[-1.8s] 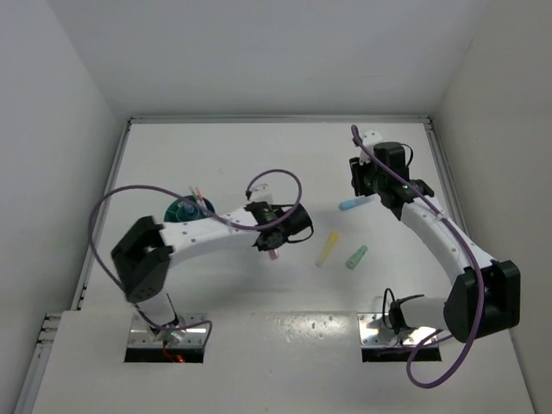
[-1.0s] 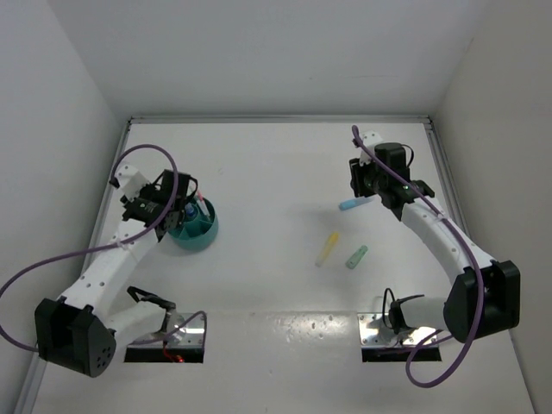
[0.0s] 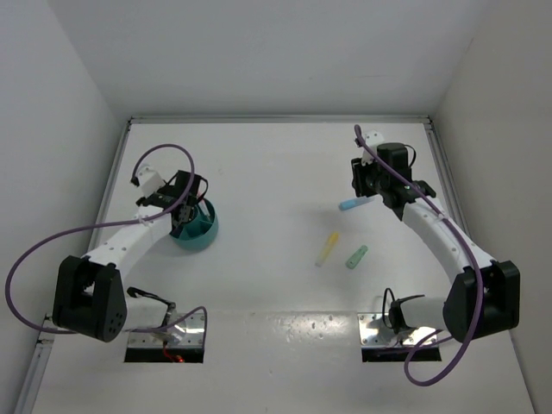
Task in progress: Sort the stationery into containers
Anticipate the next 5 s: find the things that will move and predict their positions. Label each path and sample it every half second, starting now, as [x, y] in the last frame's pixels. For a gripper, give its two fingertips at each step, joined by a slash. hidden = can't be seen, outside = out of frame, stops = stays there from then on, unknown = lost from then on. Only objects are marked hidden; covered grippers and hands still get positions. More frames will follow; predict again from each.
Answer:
green eraser pen: [356, 257] [356, 257] [356, 257] hidden hidden hidden [252, 192] [192, 202] [163, 218] [158, 210] [160, 214]
robot's left gripper: [155, 216]/[166, 206] [165, 197]/[165, 197] [180, 203]/[205, 200] [179, 204]/[205, 202] [179, 204]/[204, 201] [172, 203]/[198, 199] [144, 203]/[170, 192] [107, 221]/[125, 201] stops
robot's right gripper: [354, 183]/[362, 181] [355, 198]/[355, 198] [358, 261]/[353, 245] [362, 273]/[353, 261] [358, 266]/[350, 255] [347, 262]/[344, 259] [244, 187]/[244, 182] [185, 194]/[187, 191] [157, 218]/[157, 215] [155, 210]/[155, 206] [159, 218]/[159, 213]

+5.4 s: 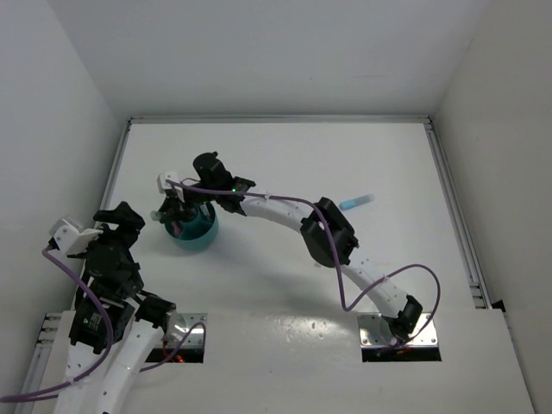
green eraser pen: [162, 217] [166, 222] [162, 226] [161, 223] [160, 220] [159, 227] [162, 230] hidden hidden hidden hidden
robot's left gripper: [106, 221]/[123, 201] [106, 221]/[123, 201] [106, 221]/[123, 201] [105, 221]/[123, 201] [105, 222]/[122, 201] [105, 222]/[122, 201] [104, 222]/[122, 202] [104, 222]/[122, 202] [106, 219]/[119, 204] [145, 199]/[153, 196] [273, 232]/[278, 236]
robot's right gripper: [162, 219]/[161, 214] [165, 224]/[163, 220] [162, 229]/[160, 224] [163, 230]/[161, 225] [159, 221]/[158, 216] [159, 228]/[158, 223] [164, 231]/[163, 226] [166, 233]/[164, 219] [156, 219]/[156, 219] [187, 161]/[196, 140] [333, 156]/[350, 142]

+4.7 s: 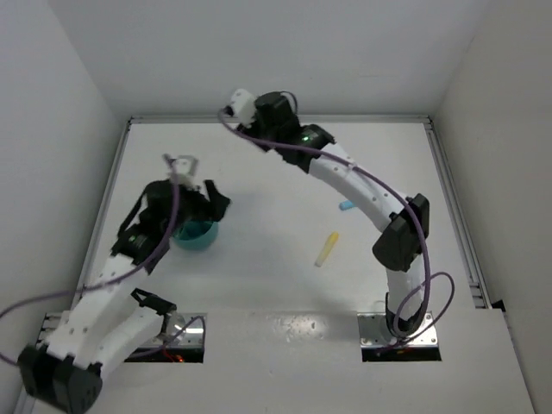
yellow highlighter: [327, 248] [327, 248] hidden [327, 248] [317, 242] [241, 190] hidden hidden [191, 212] [198, 214] [198, 220]
robot's left gripper: [206, 196]/[229, 199] [304, 234]/[306, 237] [312, 240]/[329, 255] [324, 240]/[335, 249] [327, 241]/[330, 244] [221, 188]/[225, 187] [189, 205]/[193, 203] [189, 213]/[193, 210] [191, 214]/[195, 212] [197, 216]/[201, 214] [185, 225]/[200, 218]
robot's right gripper: [261, 132]/[270, 120] [350, 170]/[354, 168] [365, 179]/[378, 175] [368, 175]/[381, 173] [370, 175]/[383, 173] [374, 178]/[374, 178] [369, 181]/[369, 181] stops

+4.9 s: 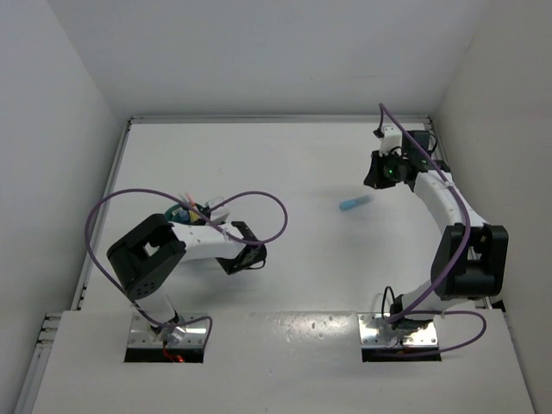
yellow highlighter: [198, 220] hidden hidden [200, 235] stops
blue highlighter: [356, 202] [356, 202] [356, 202] [357, 202] [350, 202] [329, 195] [307, 189] [235, 189] [198, 203] [187, 225] [182, 230]
robot's left gripper: [187, 224]/[198, 219] [195, 217]/[212, 209] [243, 194]/[251, 192] [234, 173]/[261, 180] [201, 181]/[229, 186] [195, 186]/[223, 190] [178, 185]/[208, 184] [156, 183]/[186, 176] [147, 191]/[177, 185] [144, 196]/[174, 191] [144, 196]/[174, 190]
robot's right gripper: [365, 182]/[365, 182] [365, 182]/[365, 182] [352, 203]/[361, 191] [356, 195]/[354, 179] [355, 222]/[347, 209] [353, 219]/[346, 209] [319, 205]/[317, 201] [215, 166]/[217, 163] [193, 210]/[192, 208] [181, 222]/[179, 220] [175, 214]/[174, 211]

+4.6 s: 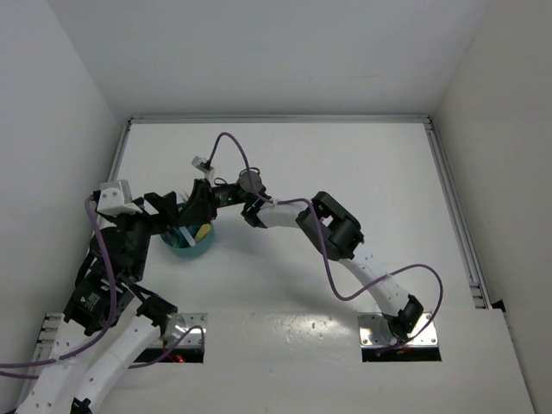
blue highlighter: [184, 230] [181, 230] [179, 229] [176, 227] [179, 207] [183, 187] [186, 201] [176, 219] [173, 226] [173, 227] [174, 234]
robot's left gripper: [144, 196]/[174, 191] [145, 196]/[175, 190] [143, 197]/[173, 191] [142, 199]/[172, 193] [145, 199]/[175, 193] [142, 192]/[172, 188] [142, 198]/[172, 194] [127, 209]/[155, 206] stops
robot's right gripper: [178, 222]/[177, 220] [176, 212]/[175, 210] [168, 218]/[168, 215] [167, 221]/[168, 218] [165, 218]/[164, 214] [183, 186]/[185, 180] [183, 179]/[186, 173] [168, 219]/[169, 214] [165, 234]/[166, 229] [165, 229]/[166, 223] [168, 233]/[169, 223]

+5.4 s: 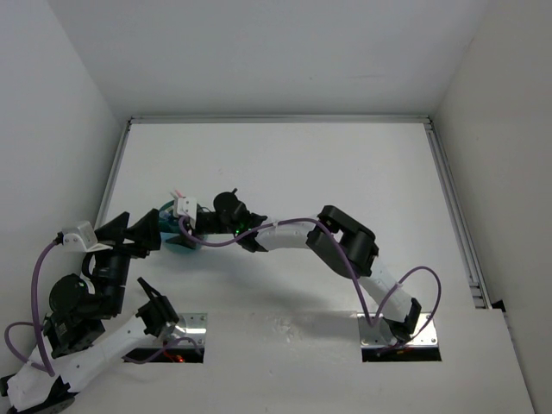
blue highlighter: [175, 241] [177, 276] [178, 291] [178, 291] [178, 291] [178, 291] [178, 291] [178, 291] [178, 291] [178, 291] hidden
robot's left gripper: [130, 210]/[158, 208] [131, 210]/[158, 207] [136, 209]/[158, 207] [167, 197]/[189, 191] [203, 245]/[231, 241] [193, 275]/[218, 271] [189, 279]/[210, 268] [198, 262]/[219, 254] [189, 222]/[218, 208] [120, 194]/[149, 168] [108, 170]/[141, 144]
robot's right gripper: [168, 238]/[170, 219] [166, 229]/[168, 209] [173, 220]/[174, 214] [233, 142]/[250, 122] [299, 173]/[304, 168] [306, 194]/[318, 181] [310, 189]/[321, 177] [310, 208]/[311, 203] [305, 260]/[294, 243] [255, 263]/[242, 253] [191, 260]/[177, 253]

